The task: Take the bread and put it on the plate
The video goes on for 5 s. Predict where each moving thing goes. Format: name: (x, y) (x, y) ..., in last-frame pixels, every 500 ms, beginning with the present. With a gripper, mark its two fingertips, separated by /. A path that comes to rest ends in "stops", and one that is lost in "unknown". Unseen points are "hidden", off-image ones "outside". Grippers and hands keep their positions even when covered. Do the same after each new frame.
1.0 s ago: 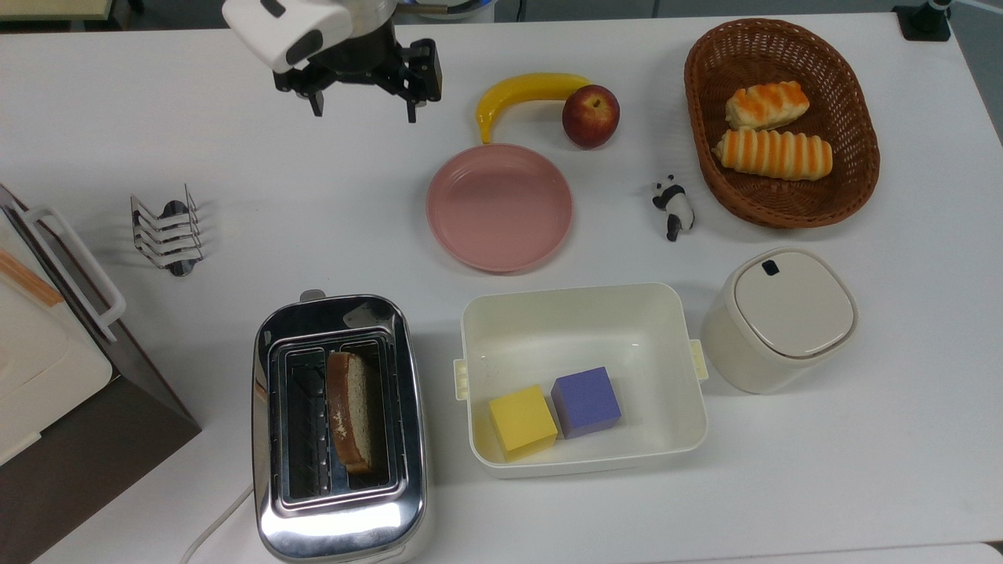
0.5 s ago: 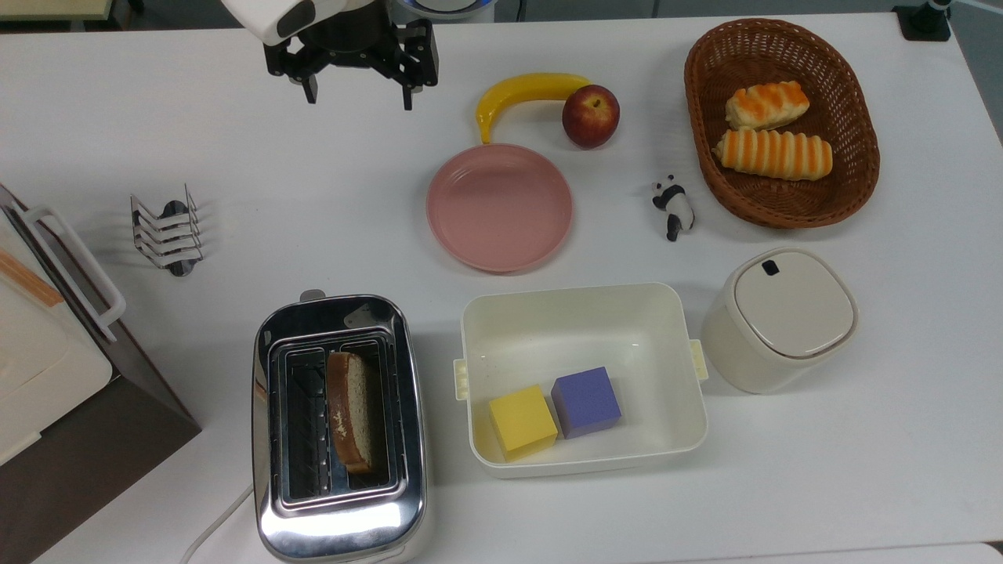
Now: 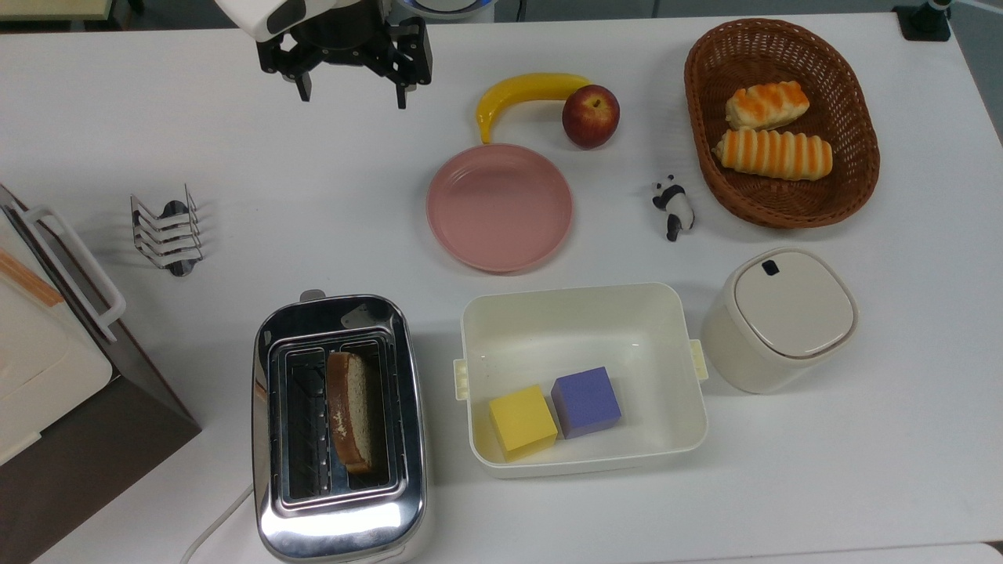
slice of bread: (353, 409) (353, 409) (353, 409) (353, 409) (352, 409) (341, 415) (343, 420) (336, 404) (346, 336) (444, 218) (466, 153)
gripper: (311, 96)/(399, 102) (317, 106)/(404, 108) (317, 174)/(406, 175) (271, 279)/(364, 281) (280, 367)/(359, 368) (322, 383)/(340, 383) (321, 382)/(333, 382) (321, 346)/(333, 347) (326, 285)/(338, 286) (418, 187)/(428, 186) (444, 121)/(453, 118)

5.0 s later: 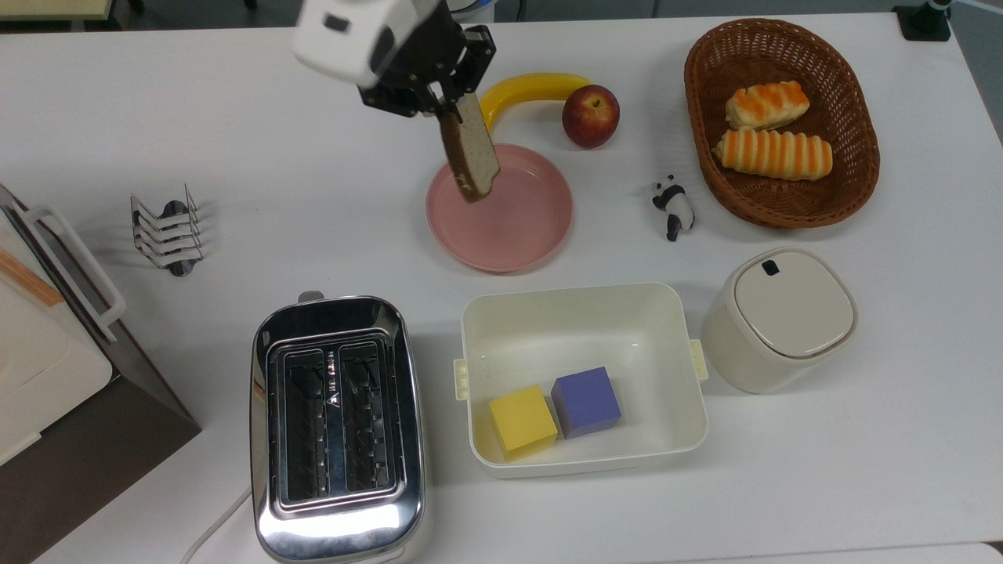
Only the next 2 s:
slice of bread: (469, 147) (511, 158) (491, 219) stops
gripper: (448, 122)/(456, 119) (497, 137)/(504, 133) (462, 171)/(512, 140) (407, 186)/(477, 160) (363, 158)/(447, 156)

